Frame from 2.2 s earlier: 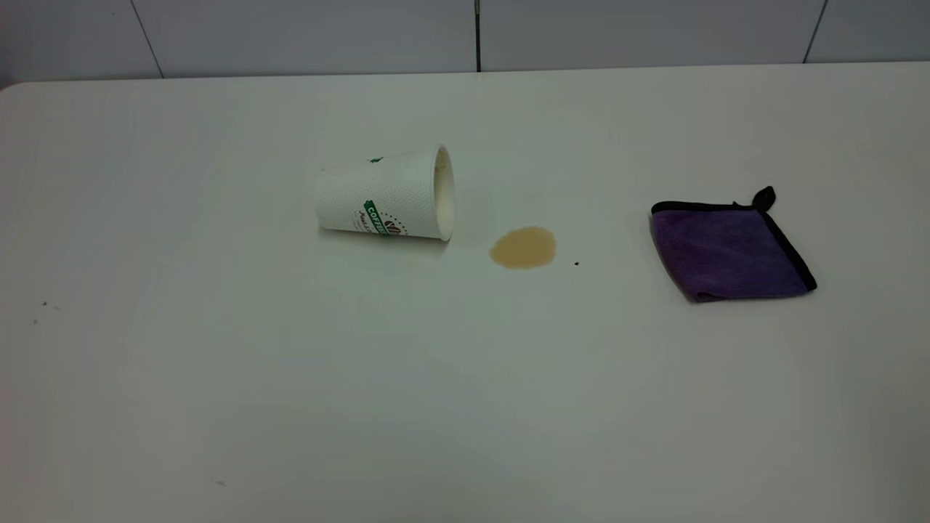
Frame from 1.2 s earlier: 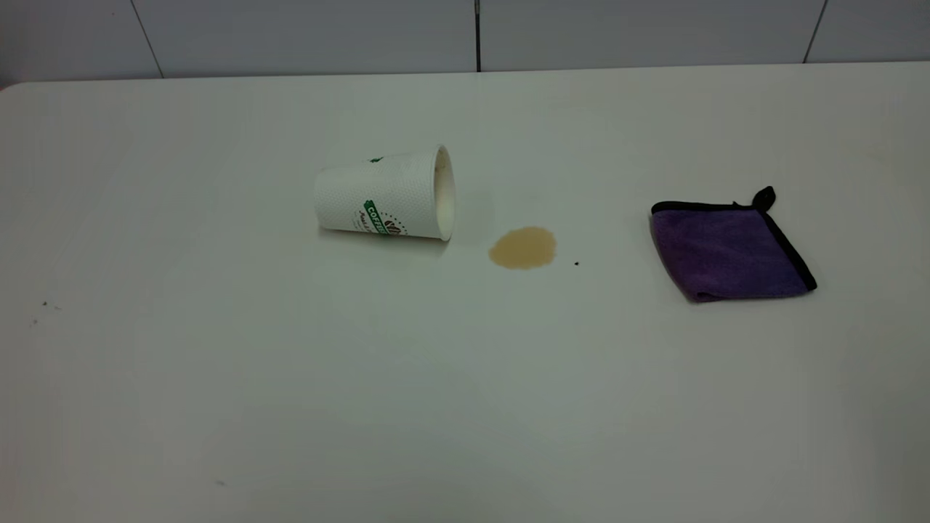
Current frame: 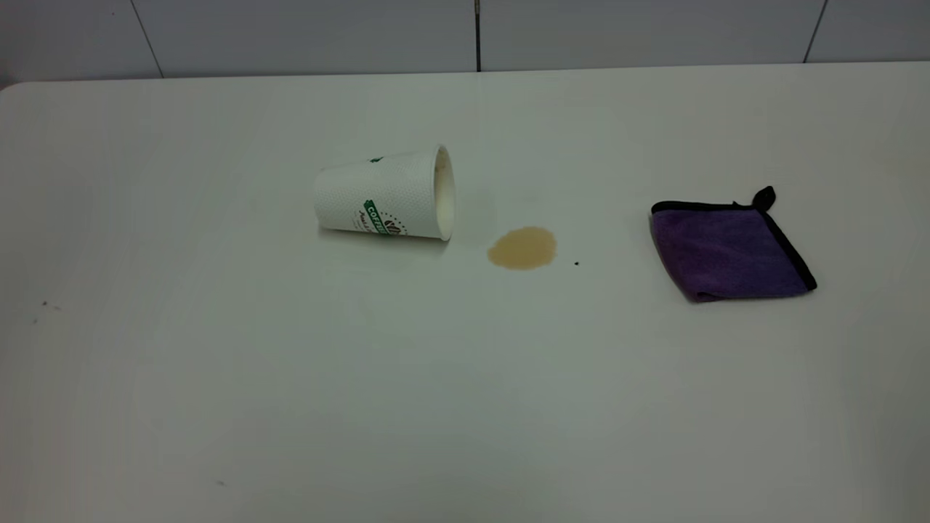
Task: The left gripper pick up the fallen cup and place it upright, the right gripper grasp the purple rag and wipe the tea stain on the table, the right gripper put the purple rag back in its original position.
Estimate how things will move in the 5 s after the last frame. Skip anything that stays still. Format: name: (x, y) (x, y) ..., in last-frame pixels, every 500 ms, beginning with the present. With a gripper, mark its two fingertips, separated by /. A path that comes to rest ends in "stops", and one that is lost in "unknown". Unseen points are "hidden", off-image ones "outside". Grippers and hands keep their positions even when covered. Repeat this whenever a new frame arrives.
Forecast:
white paper cup: (387, 196) (387, 196) (387, 196) (387, 196) (387, 196) (387, 196) (382, 199) (377, 199) (372, 170) (334, 132) (320, 127)
robot's left gripper: outside outside/(3, 41) (225, 86)/(291, 94) (371, 108)/(428, 133) (428, 133)/(475, 162) (407, 138)/(451, 167) (397, 158)/(438, 189) (382, 167)/(401, 185) (354, 124)/(354, 124) (305, 98)/(305, 98) (305, 98)/(305, 98)

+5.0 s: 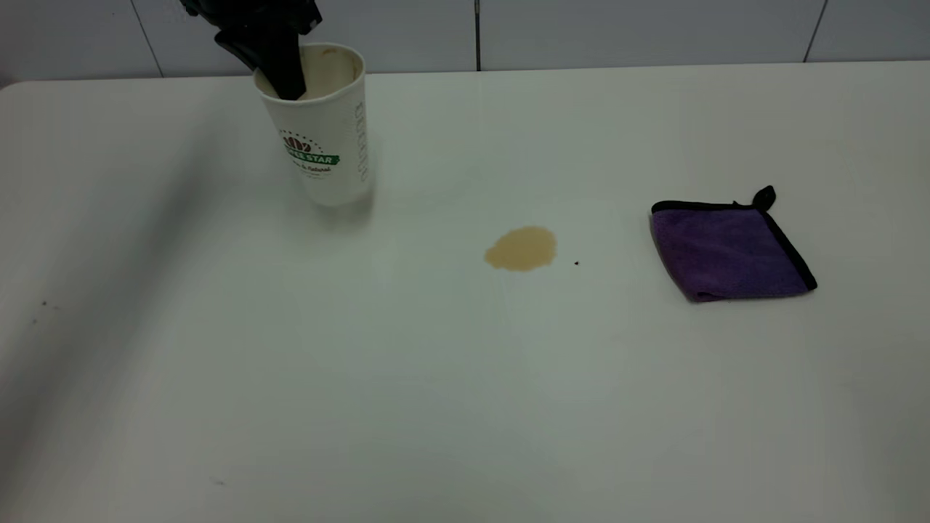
white paper cup: (318, 123) (342, 158) (350, 168) (355, 174) stops
robot's left gripper: (301, 97)/(301, 97) (332, 133)/(332, 133) (340, 145)/(344, 146) (327, 132)/(354, 144) outside outside outside stops

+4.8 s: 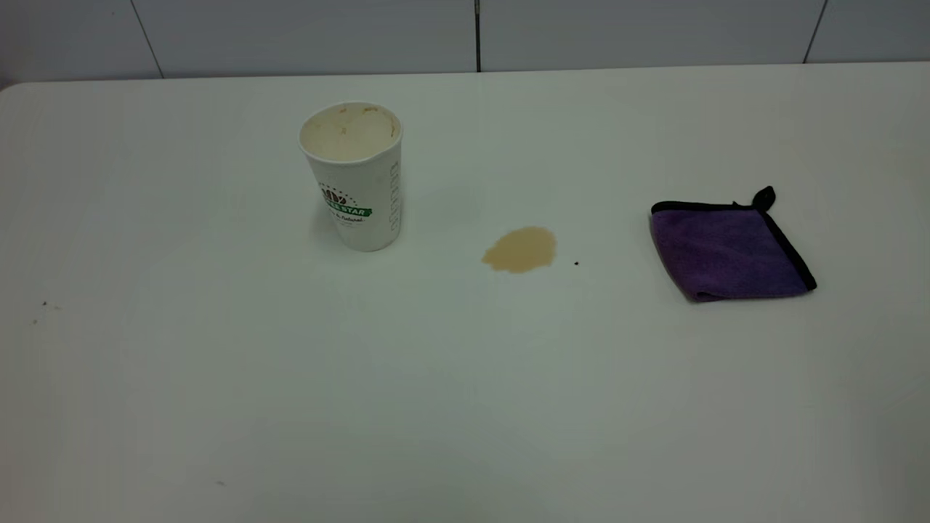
purple rag with black trim: (731, 250) (731, 250) (731, 250) (731, 250) (731, 250) (731, 250) (730, 250) (662, 242) (555, 248) (490, 285) (526, 271)
robot's right gripper: outside outside outside outside (805, 157)/(866, 136) (723, 197)/(772, 179) (698, 226)/(742, 210) (664, 214)/(667, 213) (521, 204)/(524, 203) (453, 278)/(456, 275) (503, 247)/(505, 245)

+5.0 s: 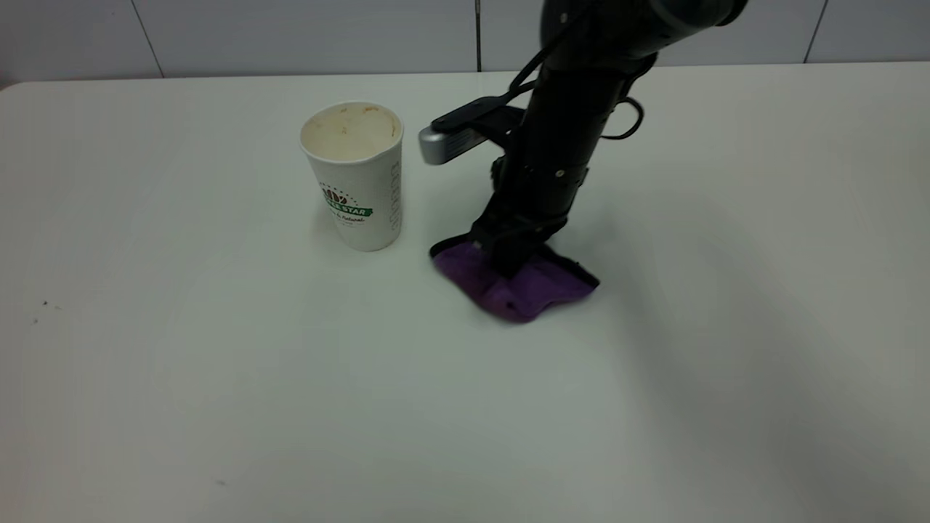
purple rag with black trim: (513, 276) (673, 212) (749, 219) (759, 228) stops
robot's right gripper: (491, 255)/(494, 253) (663, 189)/(667, 188) (729, 202)/(739, 200) (719, 202)/(766, 194) outside outside stops

